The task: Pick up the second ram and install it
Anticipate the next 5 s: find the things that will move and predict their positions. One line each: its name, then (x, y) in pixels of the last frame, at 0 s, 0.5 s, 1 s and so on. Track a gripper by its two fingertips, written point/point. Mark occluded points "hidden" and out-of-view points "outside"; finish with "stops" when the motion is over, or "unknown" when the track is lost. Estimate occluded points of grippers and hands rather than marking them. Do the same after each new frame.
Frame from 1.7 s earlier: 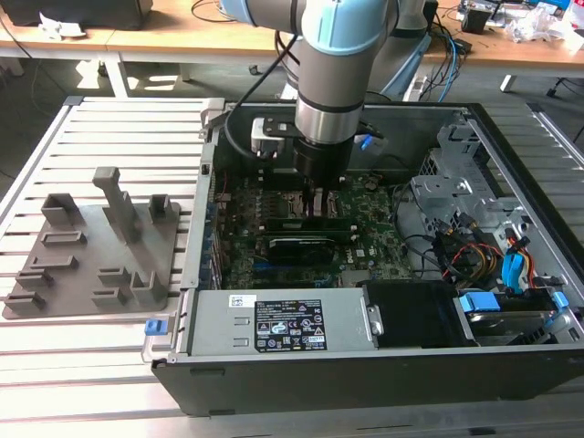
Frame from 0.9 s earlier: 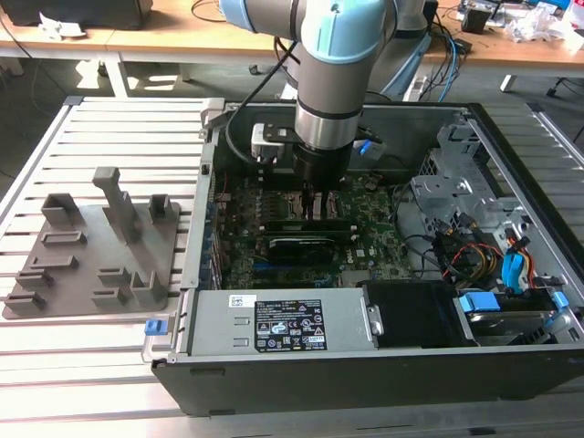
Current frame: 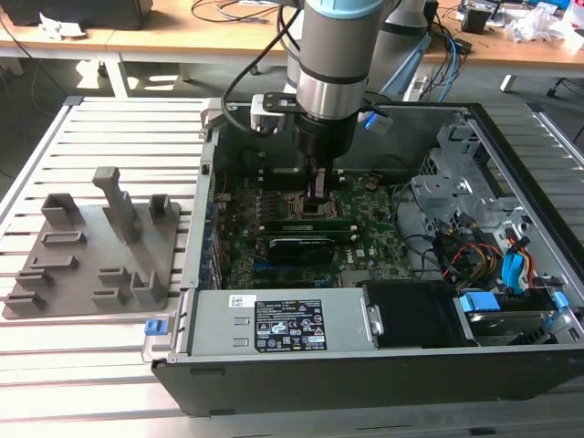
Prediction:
gripper: (308, 215)/(308, 220) (308, 215)/(308, 216) (308, 215)/(308, 216) (320, 215)/(320, 216) (338, 219)/(338, 219) (339, 226)/(339, 226) (338, 222)/(338, 222) (316, 219)/(316, 219) (300, 223)/(300, 223) (284, 227)/(284, 228) (283, 230)/(283, 231)

